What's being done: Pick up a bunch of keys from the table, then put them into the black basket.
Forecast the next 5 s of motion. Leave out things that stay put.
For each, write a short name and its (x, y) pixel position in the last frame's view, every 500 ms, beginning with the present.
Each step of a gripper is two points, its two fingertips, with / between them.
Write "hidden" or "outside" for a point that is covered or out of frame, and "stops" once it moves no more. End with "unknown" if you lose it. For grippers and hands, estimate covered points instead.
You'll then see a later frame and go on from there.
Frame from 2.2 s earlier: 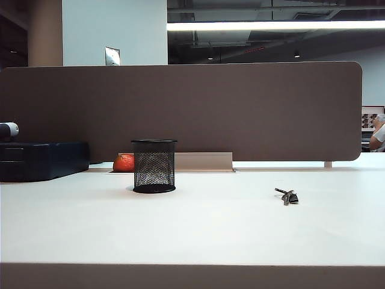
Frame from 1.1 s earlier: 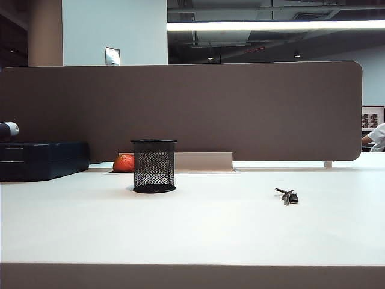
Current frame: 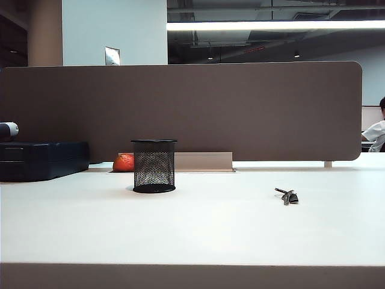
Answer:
bunch of keys: (288, 197) (288, 197) (288, 197) (288, 197) (288, 197) (288, 197) (287, 197) (285, 196) (280, 198) (285, 193) (275, 143)
robot's right gripper: outside outside (314, 67)/(363, 97) (271, 108)/(316, 130) (265, 139)/(309, 159) (257, 163)/(299, 181) (250, 172)/(292, 188) (254, 184)/(294, 197) (280, 196)/(282, 197) (281, 188)/(284, 189) (266, 131)/(268, 132)

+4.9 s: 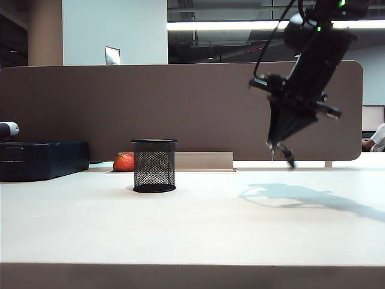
bunch of keys: (282, 154) (252, 106) (219, 81) (201, 68) (172, 86) (159, 106) (157, 129) (154, 182) (158, 182) stops
robot's right gripper: (269, 145)/(271, 145) (241, 94)/(243, 95) (210, 67)/(212, 68) (190, 52)/(191, 53) (167, 70)/(168, 72) (155, 91)/(156, 93) (154, 106)/(155, 107) (149, 101)/(158, 111) (150, 101)/(151, 103) (181, 82)/(182, 83) (243, 52)/(244, 52)

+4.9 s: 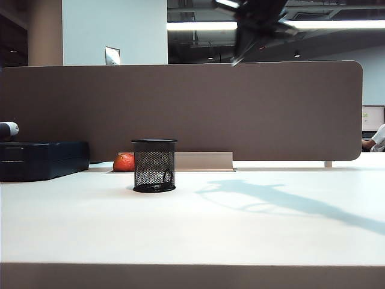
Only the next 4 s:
robot's right gripper: (232, 62)/(233, 62) (314, 6)/(315, 6) outside outside outside outside outside outside outside

